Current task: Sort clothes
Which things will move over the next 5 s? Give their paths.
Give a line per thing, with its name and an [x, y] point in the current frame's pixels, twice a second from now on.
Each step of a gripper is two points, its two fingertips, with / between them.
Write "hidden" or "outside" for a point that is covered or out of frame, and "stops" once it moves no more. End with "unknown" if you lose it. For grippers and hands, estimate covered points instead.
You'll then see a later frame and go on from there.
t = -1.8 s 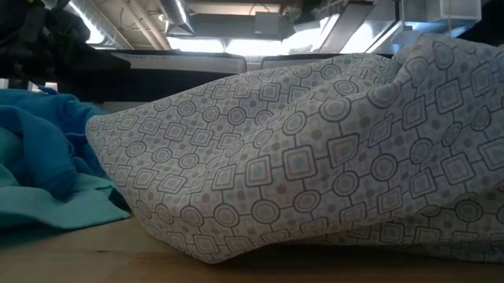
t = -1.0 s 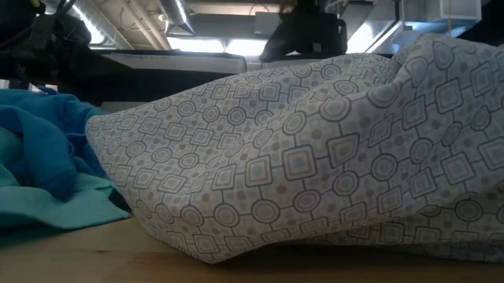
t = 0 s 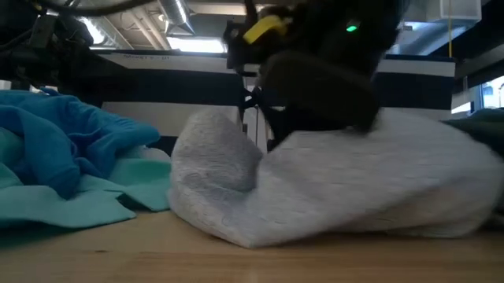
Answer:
white patterned garment: [339, 179] [323, 169] [326, 158] [295, 117] [245, 90] [234, 67] [227, 69] [223, 76] [223, 81] stops
dark green garment: [476, 153] [465, 153] [463, 151] [454, 147] [435, 166] [429, 169] stops
left gripper: [131, 74]/[120, 88] [131, 74]/[120, 88] [131, 74]/[120, 88] [131, 74]/[120, 88] [131, 74]/[120, 88] [131, 74]/[120, 88] [131, 74]/[120, 88] [131, 74]/[120, 88] [131, 74]/[120, 88] [130, 79]/[118, 92] [128, 89]/[113, 101]
right gripper: [272, 161]/[303, 169] [269, 164]/[283, 167] [281, 133]/[293, 135] [280, 28]/[291, 29] outside outside [202, 3]/[209, 8] [196, 24]/[204, 31] [200, 27]/[217, 44] [235, 19]/[271, 21] [260, 37]/[272, 45]

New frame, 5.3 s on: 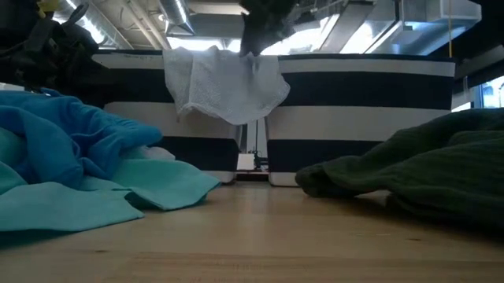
white patterned garment: [222, 82] [222, 81] [211, 65] [201, 49] [198, 61] [198, 63] stops
right gripper: [242, 57]/[257, 57] [243, 60]/[254, 59] [224, 40]/[234, 41] [206, 20]/[214, 24] [199, 31]/[221, 44] [193, 33]/[214, 42] [190, 35]/[206, 41] [194, 31]/[207, 39] [261, 49]/[273, 56] [343, 72]/[355, 78] [425, 96]/[438, 101]

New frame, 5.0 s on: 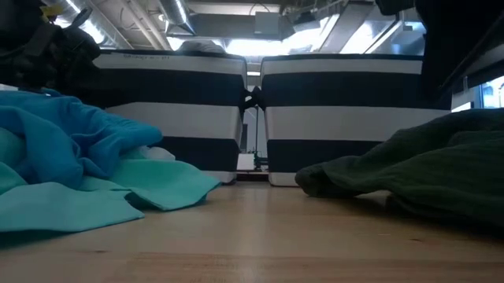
dark green garment: [429, 169] [429, 169] [429, 169] [425, 182] [421, 179] [409, 177] [373, 140] [304, 83] [238, 31] [212, 29] [201, 51]
right gripper: [425, 96]/[438, 101] [411, 96]/[426, 103] [398, 96]/[414, 105] [432, 167]/[461, 168] [432, 164]/[446, 165] [414, 157]/[427, 160] [369, 79]/[381, 80] outside outside outside [203, 33]/[213, 42]

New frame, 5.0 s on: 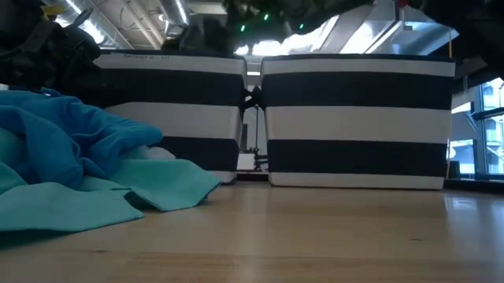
dark green garment: [201, 51] [194, 62] [193, 63] [193, 63] [193, 63] hidden hidden hidden hidden hidden hidden
blue garment: [65, 137] [65, 137] [65, 137] [65, 137] [65, 137] [66, 138] [67, 140] [79, 134] [106, 43] [154, 8] [168, 6]
mint green garment: [87, 189] [87, 189] [87, 189] [87, 189] [87, 189] [87, 189] [87, 189] [93, 183] [109, 143] [118, 124] [124, 126]
right gripper: [203, 33]/[213, 42] [207, 28]/[224, 53] outside outside [196, 59]/[207, 78] [142, 90]/[158, 107] [88, 122]/[108, 136] [96, 128]/[106, 134] [139, 17]/[148, 24] outside outside

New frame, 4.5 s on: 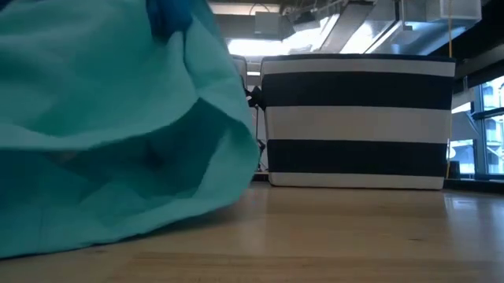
blue garment: [154, 8] [168, 6] [182, 5] [190, 4] [174, 7] [160, 9] [155, 6] [150, 4] hidden hidden [185, 35]
mint green garment: [118, 124] [124, 126] [129, 128] [136, 131] [148, 136] [156, 139] [151, 136] [146, 132] [157, 141] [169, 173] [169, 173]
left gripper: [129, 91]/[113, 101] [127, 92]/[112, 102] [124, 93]/[110, 103] [122, 95]/[108, 105] [120, 99]/[106, 108] [118, 103]/[104, 112] [118, 106]/[104, 114] stops

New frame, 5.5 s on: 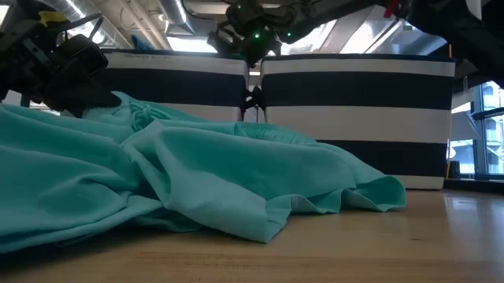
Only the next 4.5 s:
left gripper: [121, 101]/[109, 109] [120, 105]/[106, 113] [115, 111]/[102, 118] [116, 107]/[88, 122] [116, 109]/[86, 123] [98, 115]/[82, 130] [98, 121]/[90, 139] [112, 128]/[102, 144] [123, 135]/[109, 148] [133, 142]/[117, 152]
right gripper: [211, 46]/[233, 61] [197, 49]/[230, 61] outside [225, 46]/[246, 42] [250, 112]/[266, 113] [252, 147]/[266, 150] [203, 138]/[221, 148] [168, 136]/[187, 148] [156, 142]/[173, 153] [144, 148]/[159, 158]

